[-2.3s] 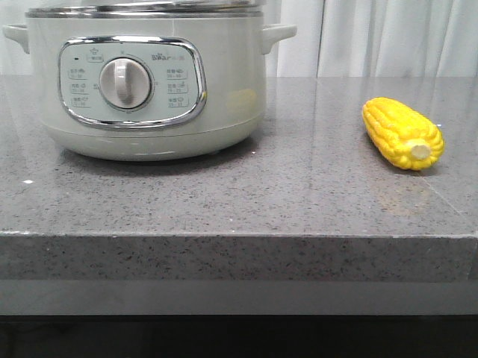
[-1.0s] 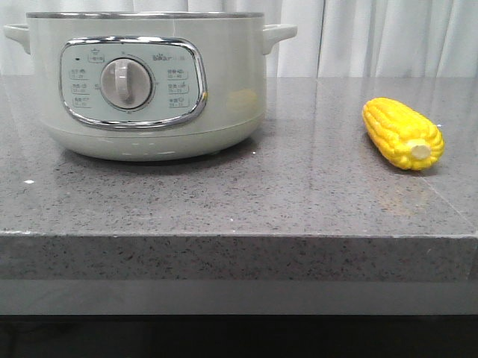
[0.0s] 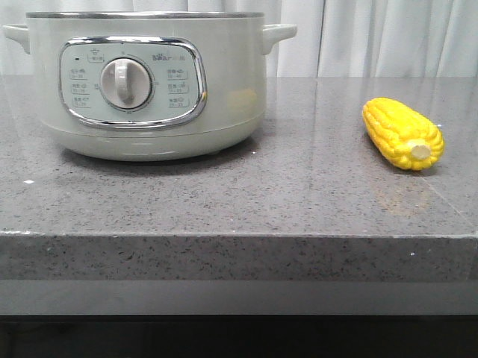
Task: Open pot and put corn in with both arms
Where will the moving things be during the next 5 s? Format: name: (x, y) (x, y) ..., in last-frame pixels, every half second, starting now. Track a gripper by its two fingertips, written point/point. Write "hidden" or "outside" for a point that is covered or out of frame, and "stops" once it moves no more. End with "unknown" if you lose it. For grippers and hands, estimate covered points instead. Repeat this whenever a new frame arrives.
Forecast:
yellow corn cob: (402, 133) (402, 133) (404, 133) (402, 130) hidden hidden (167, 10) hidden hidden hidden hidden
right gripper: outside (417, 64)/(477, 67) (357, 114)/(426, 118) (366, 126)/(413, 119) outside outside (133, 25)/(184, 18) (121, 18)/(181, 17) (114, 0)/(174, 10) outside outside

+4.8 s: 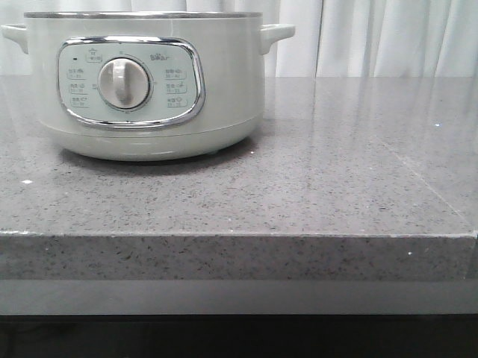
glass pot lid with metal rim: hidden hidden hidden hidden (130, 2) (134, 3) (140, 3) stops

